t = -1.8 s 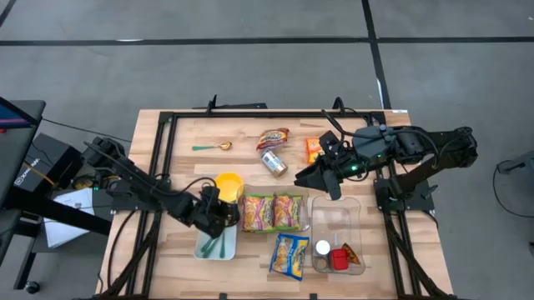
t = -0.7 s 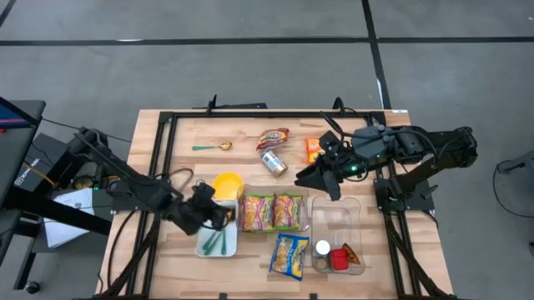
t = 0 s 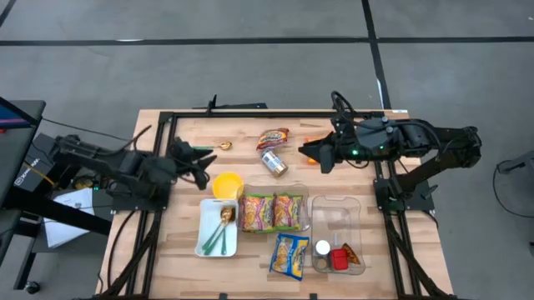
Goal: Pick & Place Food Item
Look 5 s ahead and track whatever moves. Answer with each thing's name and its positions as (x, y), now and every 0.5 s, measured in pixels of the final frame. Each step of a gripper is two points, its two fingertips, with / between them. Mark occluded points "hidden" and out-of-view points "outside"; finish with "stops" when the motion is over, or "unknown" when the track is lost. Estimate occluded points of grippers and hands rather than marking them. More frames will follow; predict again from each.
gold spoon with green handle: (212, 147) (212, 147) (212, 147) (212, 147) (212, 147) (212, 149) (213, 154) (215, 160) (217, 178) (218, 202) (215, 219)
robot's left gripper: (214, 151)/(217, 155) (217, 151)/(218, 158) (215, 146)/(216, 153) (213, 143)/(214, 149) (215, 146)/(215, 151) (214, 150)/(214, 152) (213, 151)/(213, 152) (218, 157)/(218, 158) (221, 177)/(222, 177) (224, 204)/(224, 204) (218, 219)/(218, 219)
robot's right gripper: (299, 150)/(303, 146) (301, 143)/(305, 140) (306, 140)/(310, 137) (306, 140)/(310, 137) (307, 141)/(311, 138) (307, 141)/(311, 138) (307, 141)/(311, 138) (307, 139)/(312, 136) (309, 128)/(314, 125) stops

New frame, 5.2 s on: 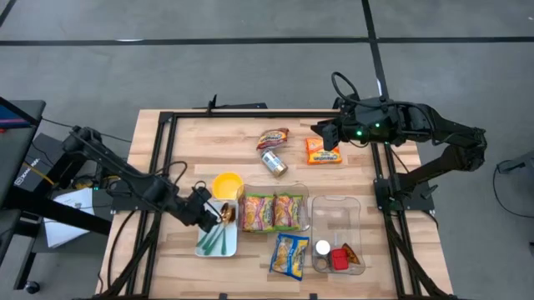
robot's left gripper: (217, 223)/(217, 223) (220, 225)/(220, 225) (220, 225)/(221, 226) (220, 224)/(223, 225) (232, 227)/(233, 229) (243, 215)/(241, 218) (248, 161)/(249, 165) (243, 157)/(244, 161) (242, 151)/(244, 154) stops
robot's right gripper: (311, 127)/(317, 123) (311, 127)/(317, 123) (311, 127)/(317, 123) (311, 127)/(317, 123) (313, 129)/(319, 125) (312, 137)/(317, 130) (312, 138)/(317, 130) (312, 137)/(317, 130) (313, 136)/(317, 128) (316, 132)/(324, 126) (313, 137)/(324, 132)

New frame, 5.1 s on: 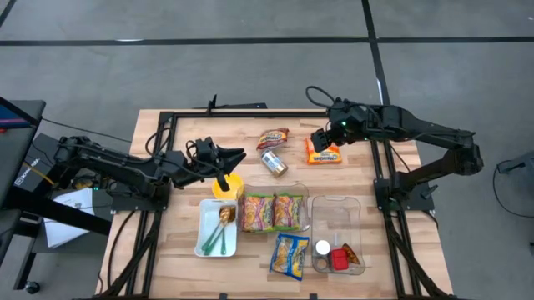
robot's left gripper: (245, 150)/(246, 153) (244, 149)/(246, 152) (244, 149)/(246, 152) (244, 149)/(246, 152) (245, 151)/(246, 154) (245, 155)/(246, 158) (245, 156)/(246, 159) (245, 160)/(246, 163) stops
robot's right gripper: (312, 138)/(322, 134) (299, 141)/(310, 140) (281, 145)/(290, 142) (270, 143)/(279, 141) (268, 127)/(277, 124) (278, 139)/(286, 133) (272, 132)/(281, 127) (274, 135)/(280, 128) (277, 143)/(281, 138) (279, 140)/(279, 140) (279, 135)/(279, 135)

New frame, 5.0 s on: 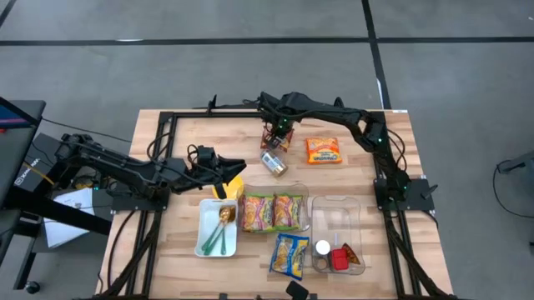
red ramen packet: (277, 138) (285, 132) (286, 172) (294, 206) (293, 212) stops
robot's left gripper: (245, 161)/(247, 165) (244, 159)/(246, 163) (232, 155)/(234, 158) (231, 159)/(232, 163) (231, 161)/(232, 165) (231, 162)/(232, 166) (231, 162)/(232, 166) (231, 162)/(232, 166) (231, 162)/(232, 166) (232, 164)/(233, 168) (233, 181)/(232, 185)
robot's right gripper: (279, 135)/(279, 135) (287, 130)/(287, 130) (295, 162)/(295, 162) (304, 198)/(304, 198) (295, 206)/(295, 206) (289, 202)/(289, 202) (291, 206)/(291, 206) (291, 209)/(291, 209) (291, 210)/(288, 207) (296, 202)/(291, 192) (302, 214)/(299, 205)

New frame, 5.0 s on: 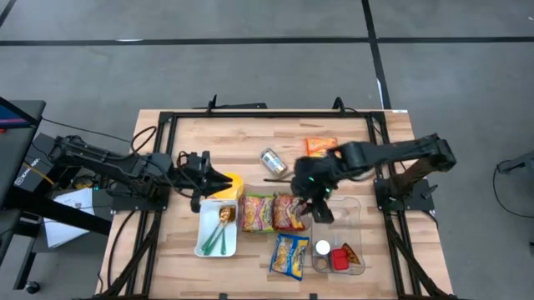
robot's left gripper: (233, 181)/(232, 185) (228, 168)/(227, 173) (228, 165)/(227, 169) (228, 165)/(227, 169) (229, 166)/(228, 171) (230, 166)/(229, 171) (230, 163)/(229, 167) stops
robot's right gripper: (302, 214)/(299, 205) (318, 210)/(318, 200) (344, 180)/(349, 173) (334, 152)/(342, 148) (327, 141)/(334, 138) (323, 147)/(330, 145) (321, 152)/(328, 151) (321, 152)/(325, 151) (322, 148)/(324, 148) (316, 144)/(325, 143) (315, 150)/(325, 148)

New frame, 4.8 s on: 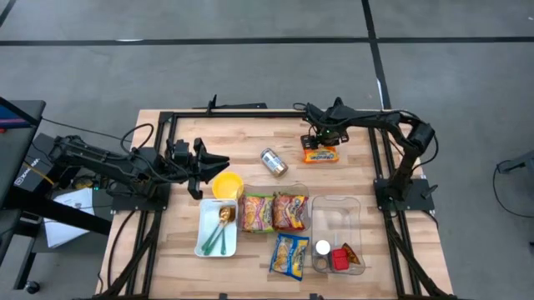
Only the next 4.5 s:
robot's right gripper: (315, 148)/(325, 146) (317, 150)/(324, 148) (317, 151)/(320, 150) (316, 153)/(319, 152) (316, 149)/(319, 148) (317, 152)/(320, 151) (315, 150)/(318, 150) (318, 156)/(321, 156) (319, 156)/(319, 156) (316, 154)/(316, 154)

